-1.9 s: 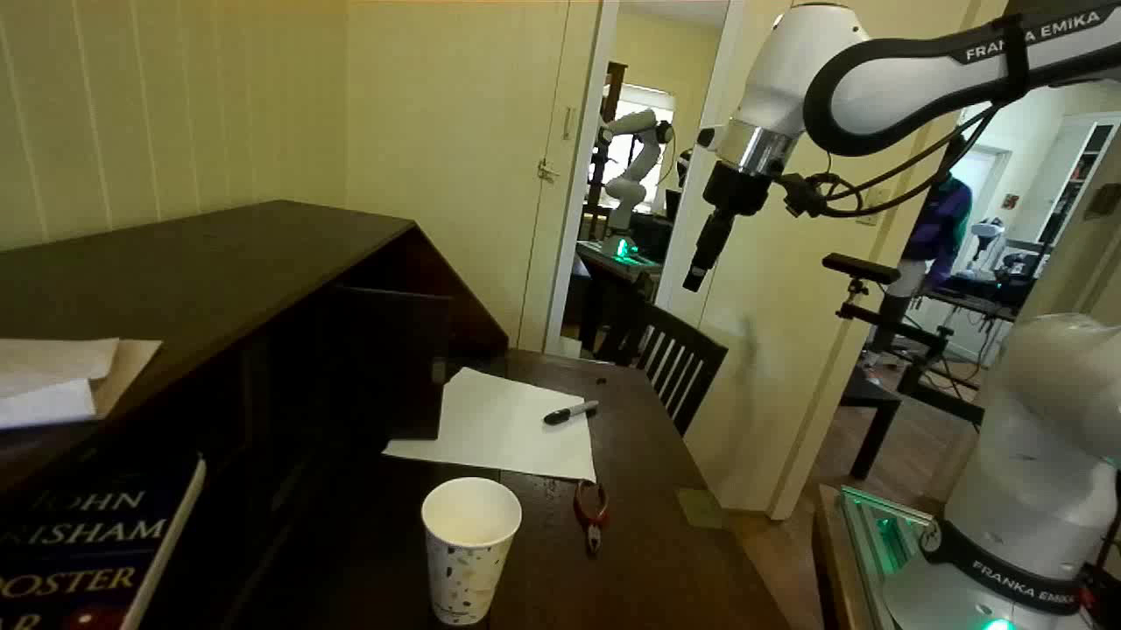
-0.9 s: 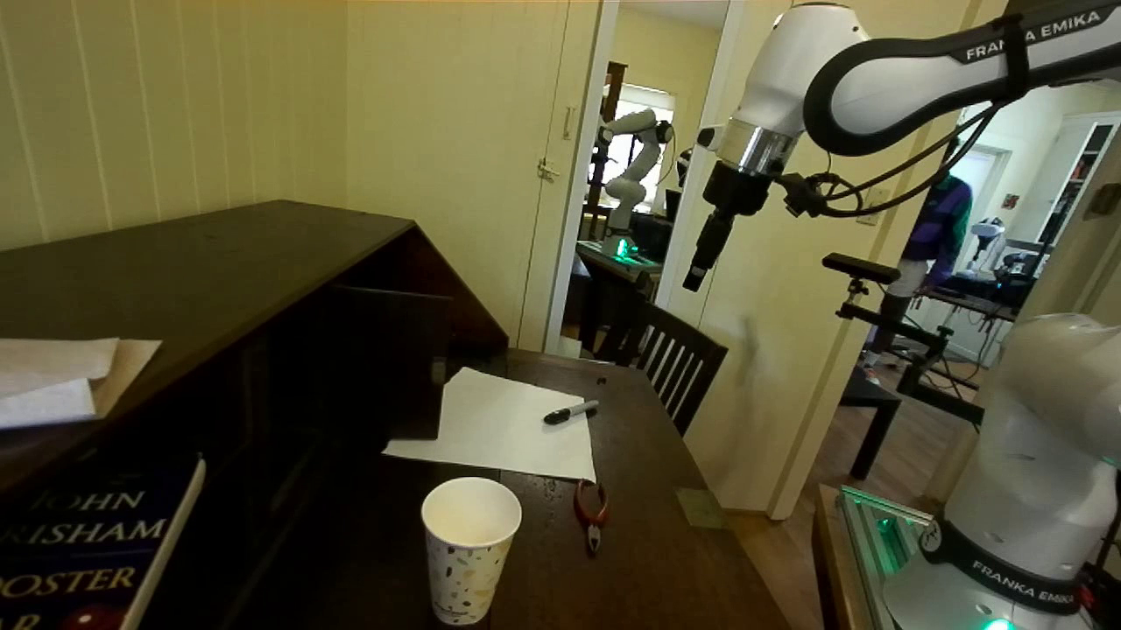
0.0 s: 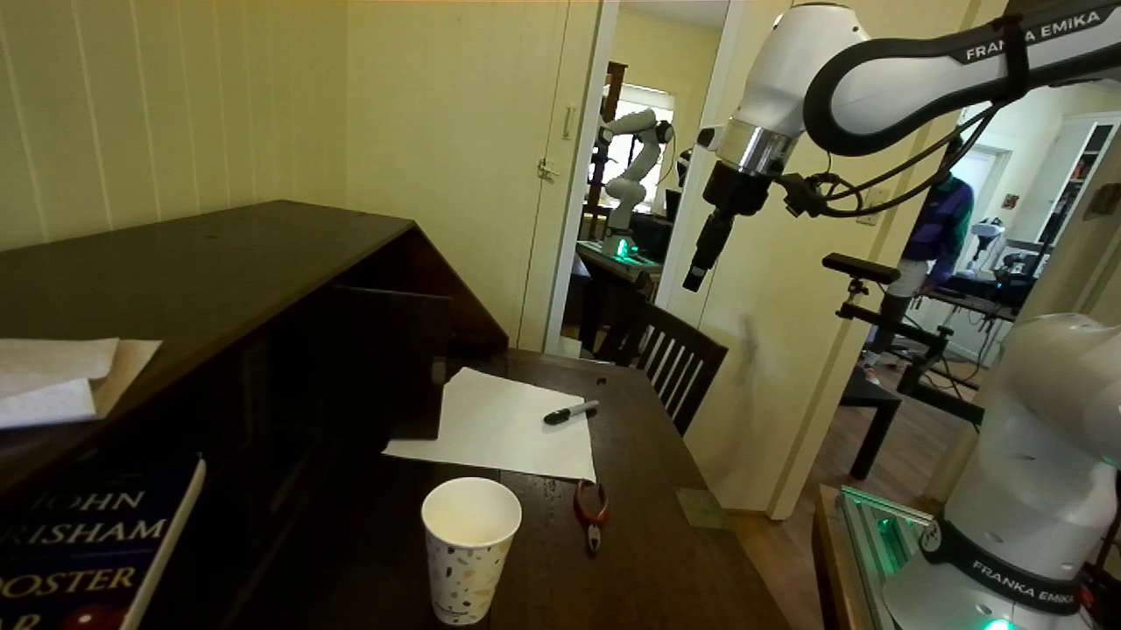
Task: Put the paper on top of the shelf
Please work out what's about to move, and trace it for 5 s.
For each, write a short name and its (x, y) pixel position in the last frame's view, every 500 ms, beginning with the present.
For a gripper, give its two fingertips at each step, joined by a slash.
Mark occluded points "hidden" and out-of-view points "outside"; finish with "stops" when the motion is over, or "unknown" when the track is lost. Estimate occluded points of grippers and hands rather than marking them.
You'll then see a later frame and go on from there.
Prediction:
gripper: (696, 269)/(689, 287) (696, 269)/(689, 287) (696, 269)/(689, 287) (667, 269)/(663, 287) (618, 296)/(626, 314) (580, 338)/(586, 363) (570, 369)/(576, 396) (556, 394)/(561, 422) (548, 405)/(548, 437) (541, 424)/(543, 458) (542, 438)/(545, 475)

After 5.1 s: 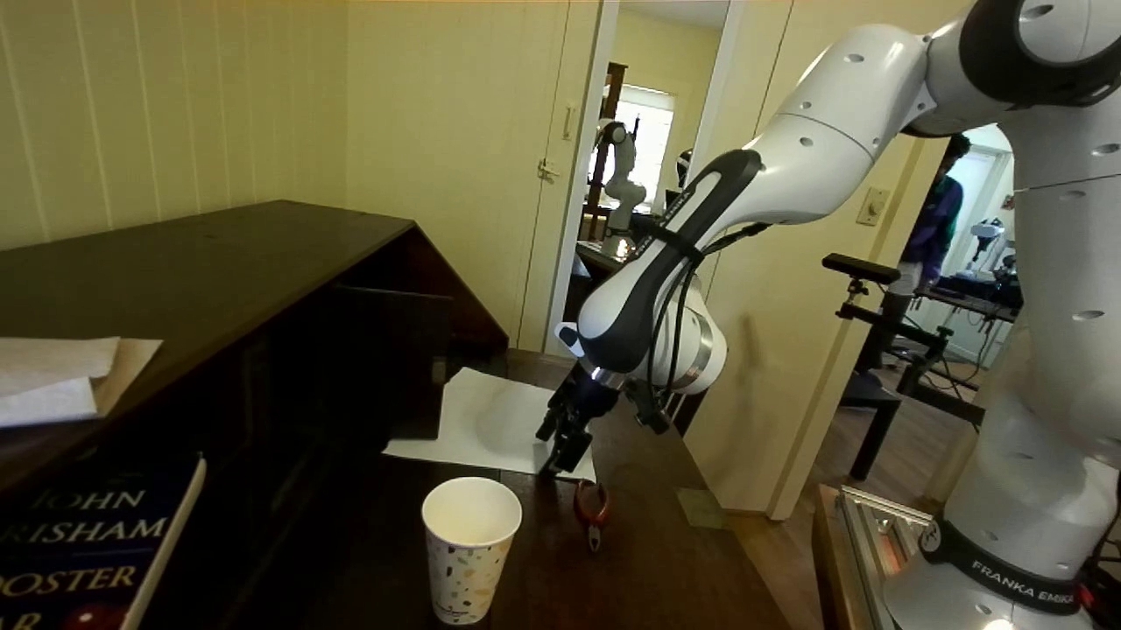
white paper sheet: (504, 425) (500, 423) (503, 423) (516, 428) (529, 432) (534, 422) (524, 380) (512, 275) (492, 167) (411, 79) (329, 135)
gripper: (542, 440)/(544, 477) (535, 444)/(536, 473) (536, 440)/(536, 470) (555, 457)/(558, 475) (576, 464)/(580, 476) (581, 435)/(582, 437) (585, 366)/(586, 367) (585, 272)/(586, 273) (576, 141)/(576, 141) (477, 27)/(477, 28) (376, 76)/(376, 77)

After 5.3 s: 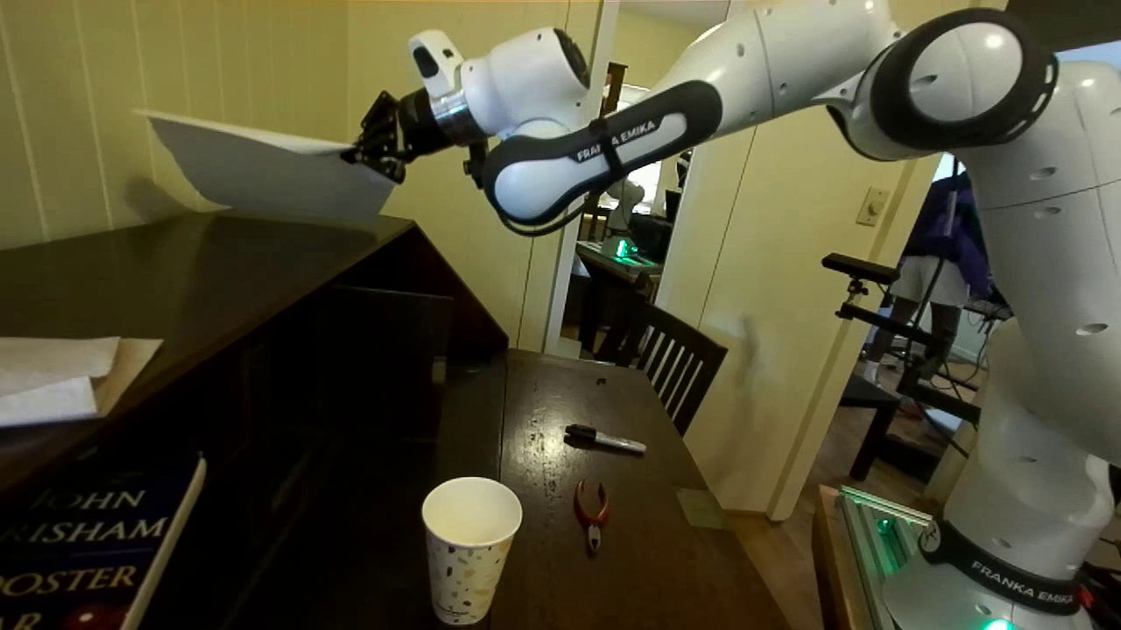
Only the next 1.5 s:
white paper sheet: (275, 171) (248, 215) (256, 229) (256, 229)
gripper: (345, 157)/(345, 158) (319, 198)/(320, 216) (290, 123)/(285, 162) (391, 51)/(395, 70)

